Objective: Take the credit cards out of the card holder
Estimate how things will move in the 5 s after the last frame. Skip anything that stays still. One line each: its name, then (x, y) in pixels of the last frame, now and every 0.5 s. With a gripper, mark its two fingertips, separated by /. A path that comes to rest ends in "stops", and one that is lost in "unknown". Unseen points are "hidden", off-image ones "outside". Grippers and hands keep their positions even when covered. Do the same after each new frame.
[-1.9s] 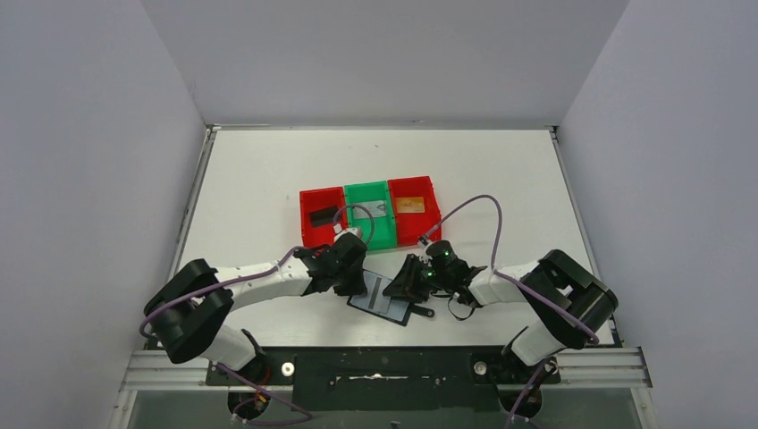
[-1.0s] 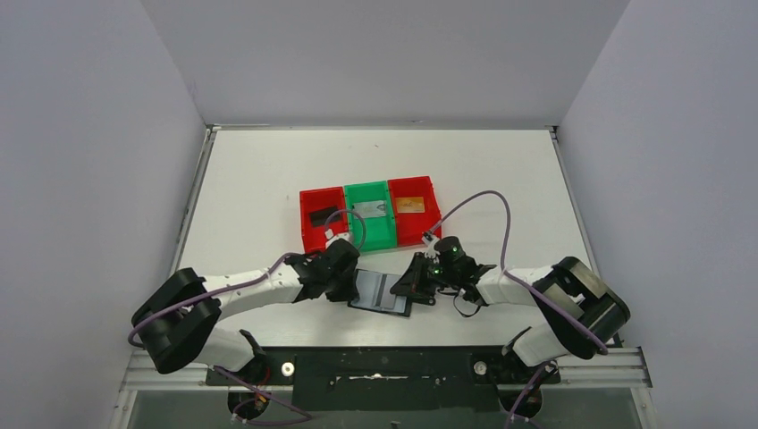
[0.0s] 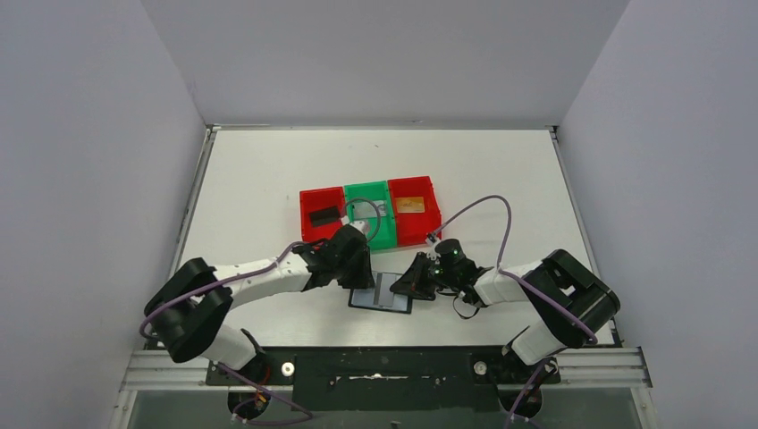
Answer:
silver card with black stripe: (385, 290) (385, 290) (386, 288) (396, 282) (393, 261) (390, 239) (386, 216) hidden hidden hidden hidden
robot's left gripper: (371, 285)/(374, 285) (373, 292)/(373, 292) (371, 293)/(371, 293) (364, 293)/(366, 293) (351, 277)/(361, 276) (312, 258)/(334, 253) (268, 251)/(300, 241) (257, 248)/(289, 237) (248, 243)/(280, 231) (236, 242)/(268, 227) (235, 242)/(267, 227)
robot's right gripper: (392, 289)/(392, 289) (388, 286)/(390, 288) (392, 284)/(392, 284) (401, 277)/(401, 277) (401, 271)/(401, 271) (388, 259)/(388, 259) (389, 215)/(389, 215) (372, 203)/(372, 203) stops

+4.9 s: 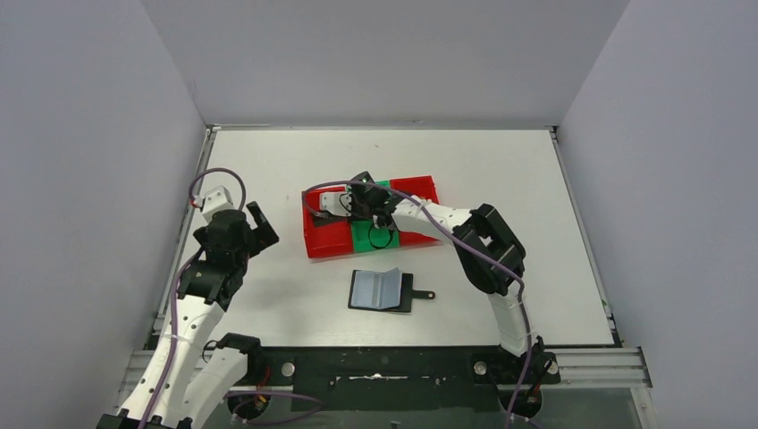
robot's left gripper: (235, 242)/(267, 227) (235, 242)/(267, 227) (237, 242)/(269, 227) (239, 243)/(270, 228) (240, 243)/(271, 228) (240, 243)/(271, 228) (246, 241)/(277, 228) (306, 242)/(332, 241) (350, 273)/(369, 271) (360, 277)/(374, 270) (374, 272)/(379, 269)
robot's right gripper: (366, 201)/(366, 201) (369, 209)/(370, 201) (362, 198)/(371, 185) (344, 270)/(364, 264) (359, 286)/(379, 282) (359, 286)/(374, 283) (364, 284)/(370, 284) stops

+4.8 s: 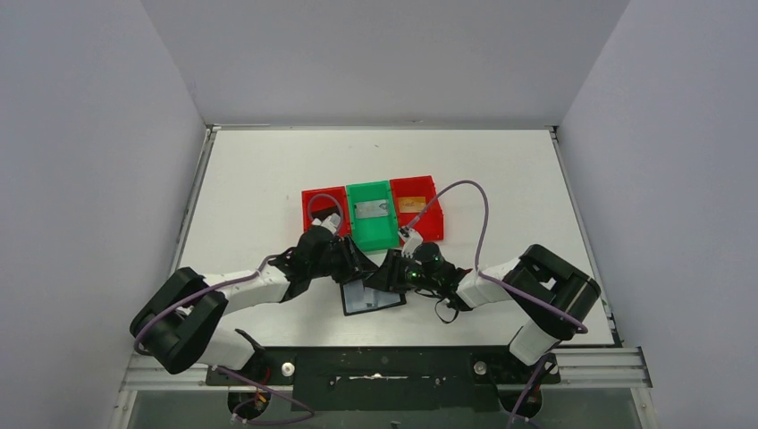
silver card with black stripe: hidden hidden (365, 293) (365, 293) (366, 292) (367, 292) (368, 292) (370, 291) (373, 290) (378, 288) (382, 287)
robot's left gripper: (372, 273)/(378, 269) (378, 273)/(382, 270) (387, 279)/(392, 276) (390, 283)/(398, 281) (372, 278)/(383, 276) (350, 274)/(361, 271) (350, 286)/(361, 285) (357, 291)/(364, 291) stops
robot's right gripper: (365, 282)/(371, 283) (365, 282)/(375, 282) (383, 280)/(395, 281) (395, 266)/(401, 266) (376, 274)/(380, 274) (366, 285)/(371, 285) (370, 290)/(375, 290) (374, 288)/(376, 288) (380, 287)/(380, 287) (386, 286)/(386, 286) (391, 287)/(391, 287)

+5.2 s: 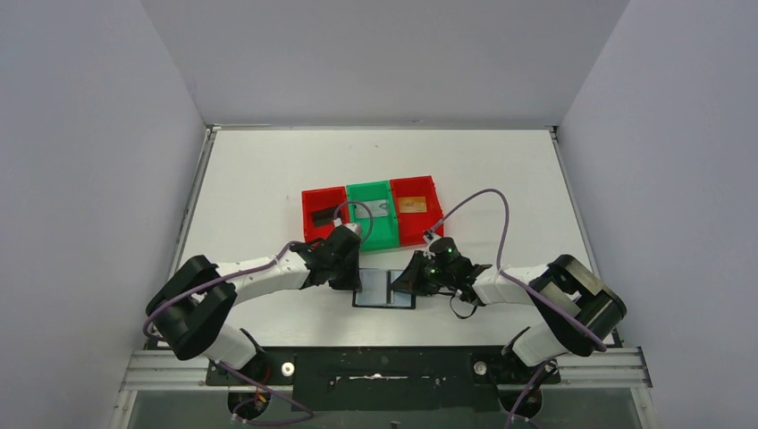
silver card with black stripe: (384, 287) (384, 287) (384, 286) (385, 285) (386, 285) (387, 284) (388, 284) (400, 282) (404, 267) (398, 244) (381, 217)
robot's left gripper: (360, 287)/(360, 287) (355, 278)/(365, 279) (366, 277)/(376, 279) (377, 286)/(381, 287) (373, 287)/(376, 287) (374, 287)/(374, 287) (373, 287)/(374, 287) (371, 287)/(373, 287) (357, 272)/(371, 273) (294, 242)/(323, 237) (261, 241)/(294, 234)
robot's right gripper: (392, 287)/(392, 287) (393, 287)/(393, 287) (392, 285)/(392, 285) (391, 284)/(391, 284) (393, 285)/(393, 285) (394, 284)/(398, 286) (393, 280)/(394, 280) (405, 279)/(406, 279) (409, 264)/(409, 264) (402, 243)/(402, 243) (378, 214)/(378, 213)

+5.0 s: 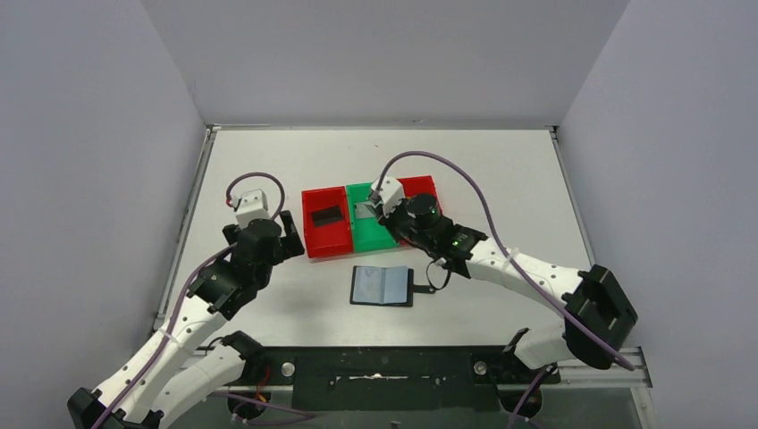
robot's left gripper: (261, 241)/(294, 234) (245, 241)/(280, 231) (240, 241)/(275, 229) (238, 241)/(274, 229) (238, 241)/(273, 229) (241, 240)/(276, 228) (237, 241)/(272, 228) (241, 245)/(276, 232) (236, 246)/(269, 232) (238, 245)/(272, 231) (243, 245)/(277, 232)
robot's right gripper: (378, 214)/(378, 214) (369, 208)/(369, 208) (370, 204)/(370, 204) (369, 203)/(369, 203) (371, 209)/(371, 200) (367, 202)/(370, 188) (378, 186)/(401, 184) (361, 275)/(384, 274) (356, 281)/(378, 279) (359, 282)/(372, 281) (362, 282)/(366, 281)

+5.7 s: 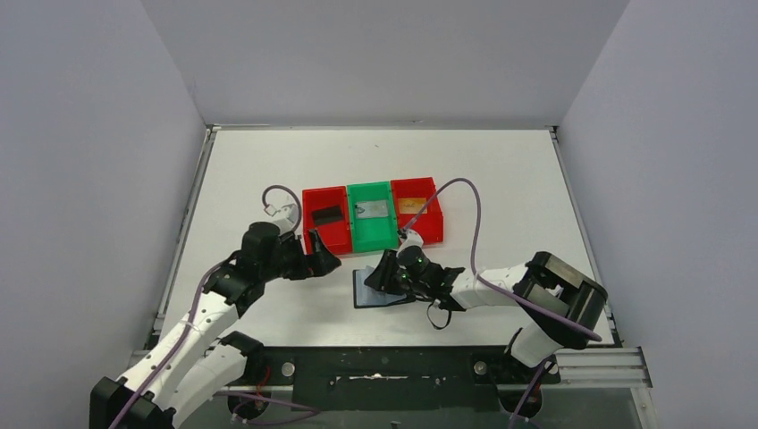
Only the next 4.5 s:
robot's left gripper: (315, 263)/(340, 261) (337, 274)/(356, 273) (354, 290)/(369, 290) (364, 294)/(371, 295) (372, 287)/(380, 289) (385, 292)/(395, 294) (387, 283)/(399, 287) (384, 271)/(397, 274) (395, 278)/(407, 280) (391, 271)/(404, 273)
robot's right gripper: (365, 282)/(371, 283) (366, 282)/(369, 282) (366, 277)/(370, 278) (366, 277)/(370, 278) (377, 270)/(388, 273) (402, 263)/(415, 267) (404, 265)/(413, 268) (402, 264)/(410, 266) (405, 265)/(412, 267) (408, 266)/(415, 268)

